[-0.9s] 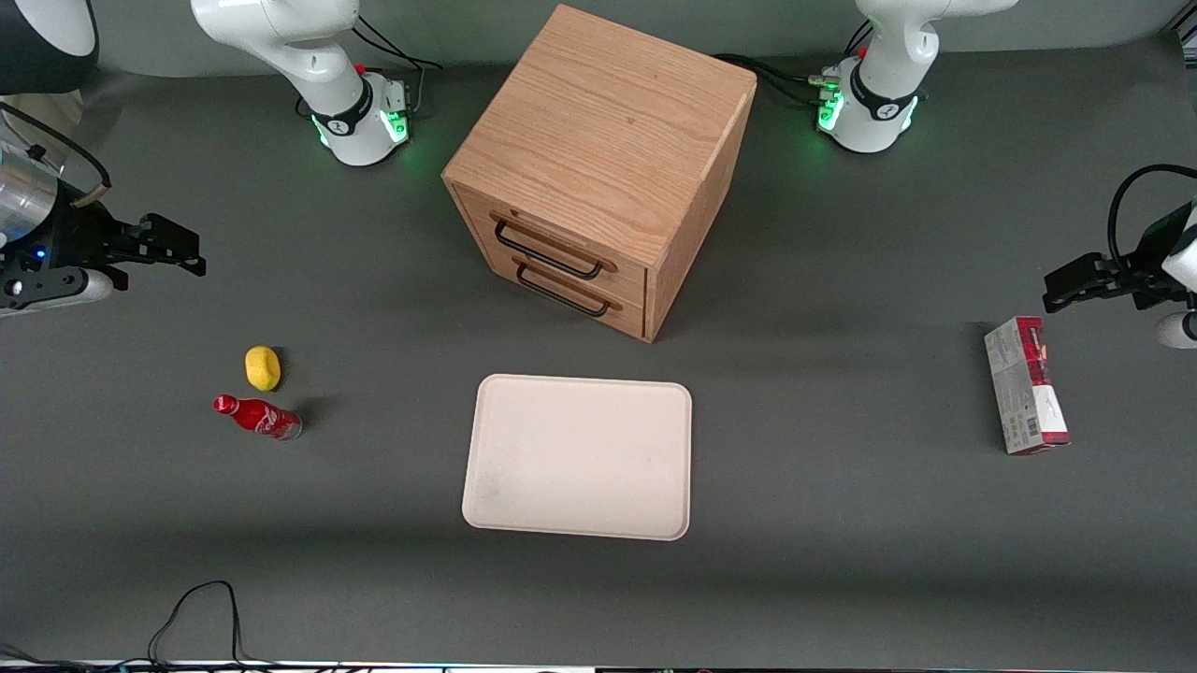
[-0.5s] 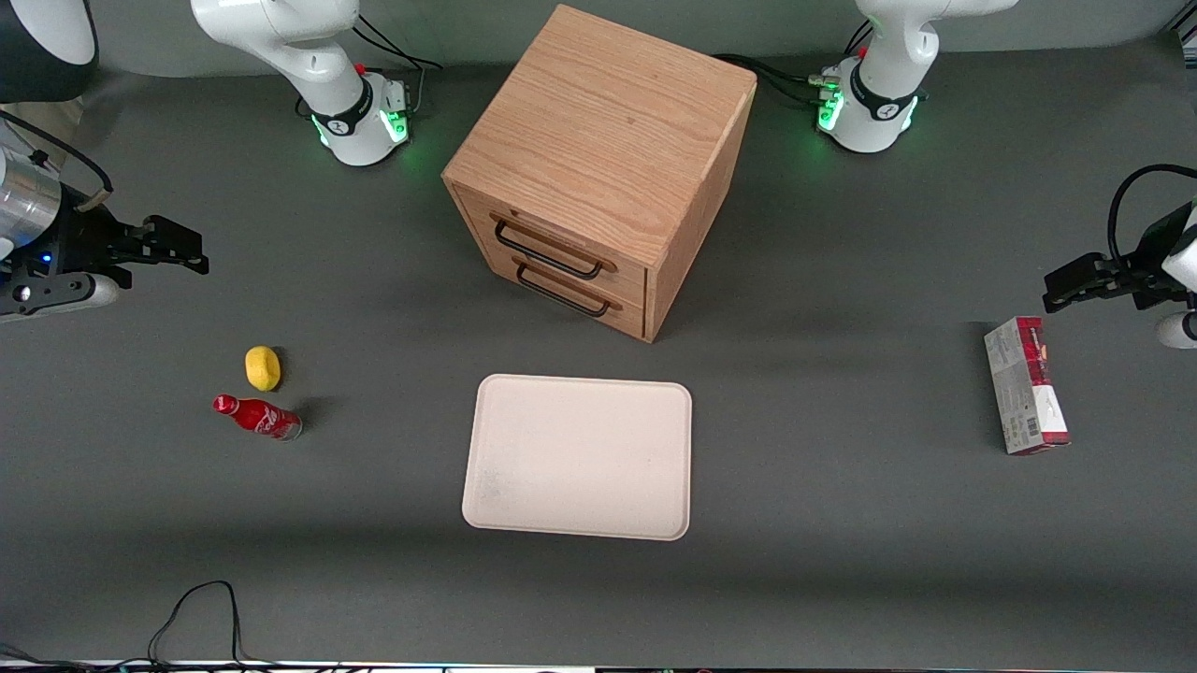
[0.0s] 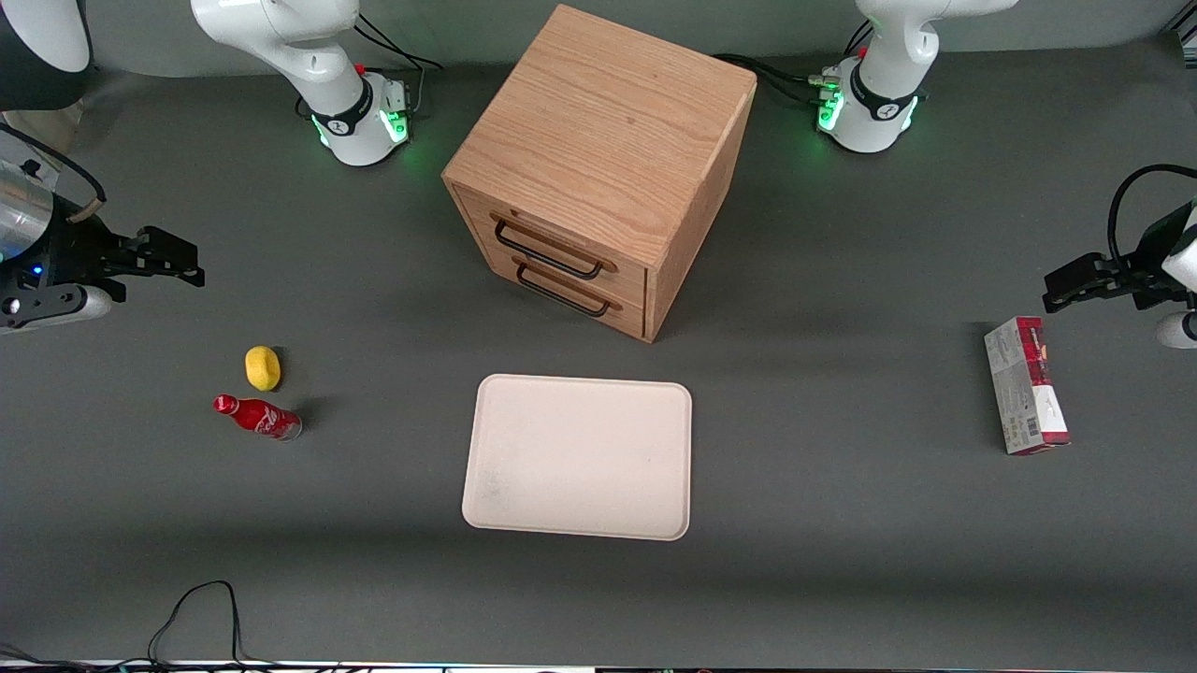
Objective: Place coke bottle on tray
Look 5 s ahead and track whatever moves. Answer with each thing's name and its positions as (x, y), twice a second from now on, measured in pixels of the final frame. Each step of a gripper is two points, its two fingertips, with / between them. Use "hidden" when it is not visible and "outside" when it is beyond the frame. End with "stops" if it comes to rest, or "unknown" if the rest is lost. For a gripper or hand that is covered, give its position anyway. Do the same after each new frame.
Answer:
red coke bottle: (262, 419) (262, 419) (262, 419) (262, 419) (262, 419) (262, 419) (262, 419) (262, 419) (262, 419) (234, 406) (191, 386)
gripper: (128, 293)/(199, 279) (121, 315)/(193, 302) (86, 401)/(158, 395) (101, 441)/(170, 437) (148, 444)/(210, 439) (200, 414)/(255, 407) (209, 411)/(263, 402) (216, 410)/(253, 404) (226, 409)/(244, 406) (202, 411)/(221, 408) (125, 373)/(148, 371)

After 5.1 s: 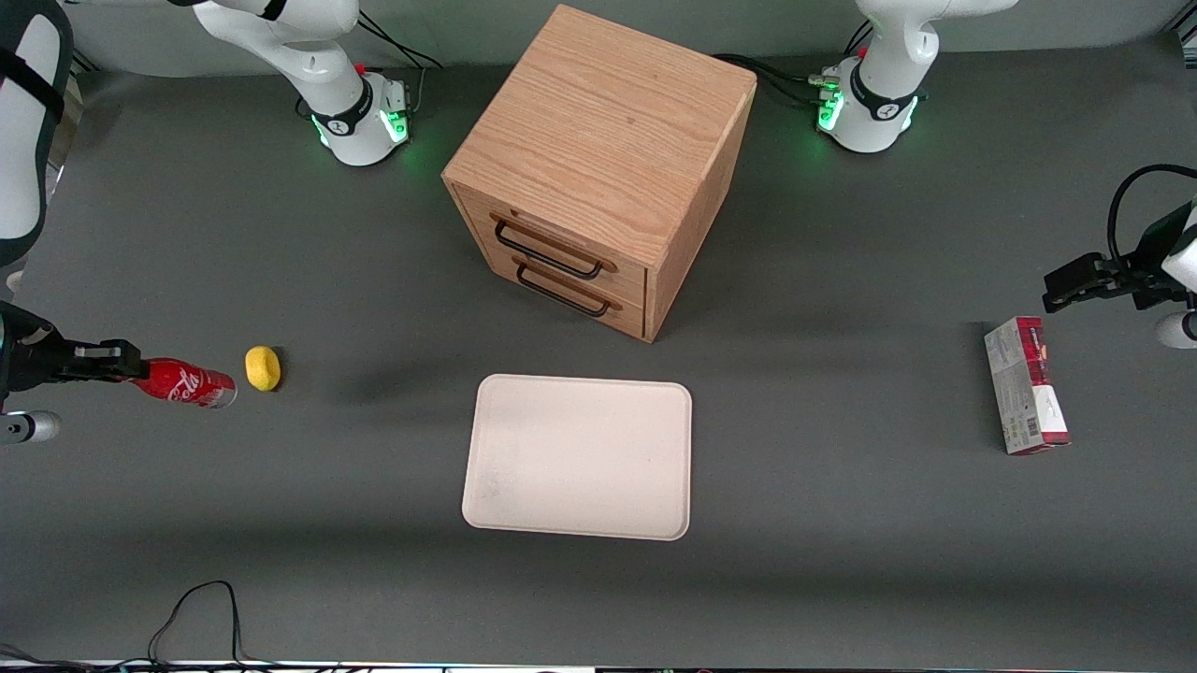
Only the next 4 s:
red coke bottle: (181, 381) (314, 437) (434, 486) (463, 487) (485, 488) stops
gripper: (123, 374)/(147, 371) (256, 426)/(278, 427) (409, 476)/(428, 482) (447, 475)/(465, 480) (451, 478)/(475, 484) (432, 475)/(486, 490) (404, 475)/(460, 488) (255, 412)/(317, 414) (222, 345)/(288, 342)

